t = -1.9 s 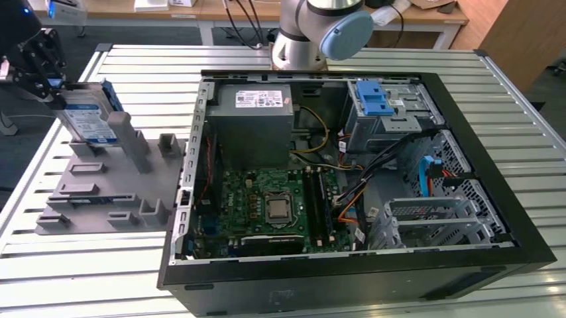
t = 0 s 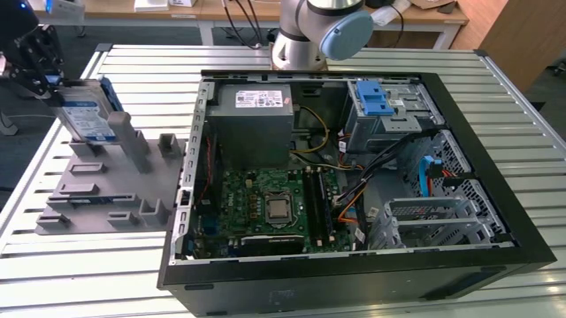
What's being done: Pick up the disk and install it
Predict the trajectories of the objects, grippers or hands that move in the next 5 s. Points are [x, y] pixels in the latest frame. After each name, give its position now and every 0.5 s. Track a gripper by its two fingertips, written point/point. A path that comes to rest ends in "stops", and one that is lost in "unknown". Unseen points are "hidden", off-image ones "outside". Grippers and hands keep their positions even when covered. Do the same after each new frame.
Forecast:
hard disk in blue caddy: [94, 111] [92, 109] [92, 108] [91, 107] [91, 106] [90, 105] [90, 104] [89, 104] [88, 101] [87, 99] [85, 97]
gripper: [64, 96]/[58, 107] [63, 94]/[57, 105] [62, 93]/[55, 104] [61, 91]/[54, 102] [60, 90]/[53, 101] [60, 90]/[53, 100] [60, 90]/[53, 100] [59, 89]/[52, 99] [57, 86]/[50, 97] [55, 83]/[48, 94] [53, 79]/[46, 90]

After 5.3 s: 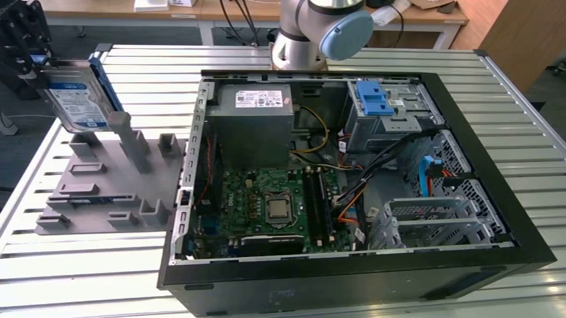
hard disk in blue caddy: [84, 95] [83, 94] [83, 93] [82, 92] [82, 91] [81, 90] [80, 88] [79, 87] stops
gripper: [52, 78]/[45, 89] [51, 76]/[44, 87] [50, 75]/[43, 86] [50, 75]/[42, 86] [49, 74]/[42, 85] [48, 72]/[40, 83] [47, 70]/[39, 81] [45, 68]/[38, 79] stops

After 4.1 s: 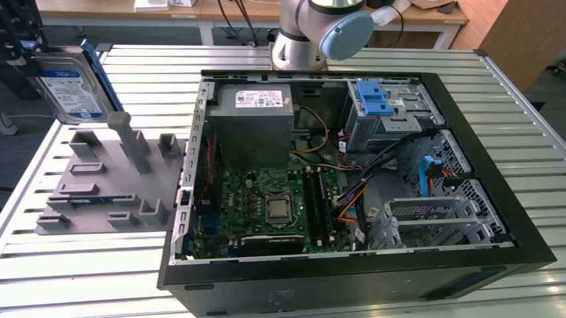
hard disk in blue caddy: [78, 85] [78, 84] [77, 84] [77, 84] [77, 83] [76, 82] [76, 81] [76, 81] [75, 79] [73, 75] [72, 74]
gripper: [44, 66]/[36, 77] [43, 65]/[35, 76] [43, 64]/[35, 75] [43, 64]/[35, 75] [42, 63]/[34, 74] [42, 62]/[34, 73] [41, 62]/[33, 73] [41, 62]/[33, 73] [40, 59]/[31, 70] [36, 54]/[28, 65] [36, 54]/[28, 65]

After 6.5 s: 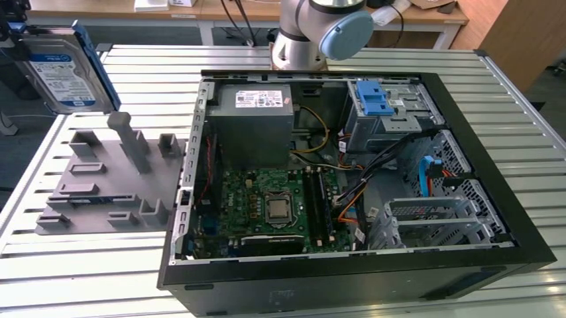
hard disk in blue caddy: [70, 71] [68, 68] [67, 65] [66, 62] [64, 60] [62, 57] [61, 55] [61, 54] stops
gripper: [33, 50]/[25, 61] [31, 48]/[23, 58] [29, 44]/[21, 55] [27, 41]/[18, 52] [25, 38]/[16, 49] [23, 36]/[14, 46] [21, 33]/[12, 44] stops

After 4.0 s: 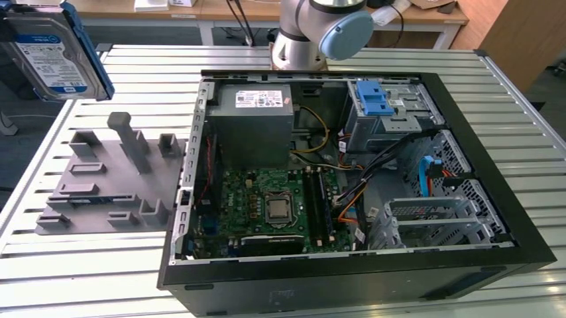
hard disk in blue caddy: [60, 54] [61, 54] [59, 51] [57, 47] [54, 43] [53, 40] [51, 36] [49, 33] [47, 30] [46, 27] [44, 23]
gripper: [20, 31]/[11, 42] [22, 31]/[12, 42] [20, 30]/[11, 40] [16, 23]/[7, 34] [13, 20]/[4, 30] [11, 15]/[1, 26] [8, 12]/outside [6, 8]/outside [3, 4]/outside outside outside

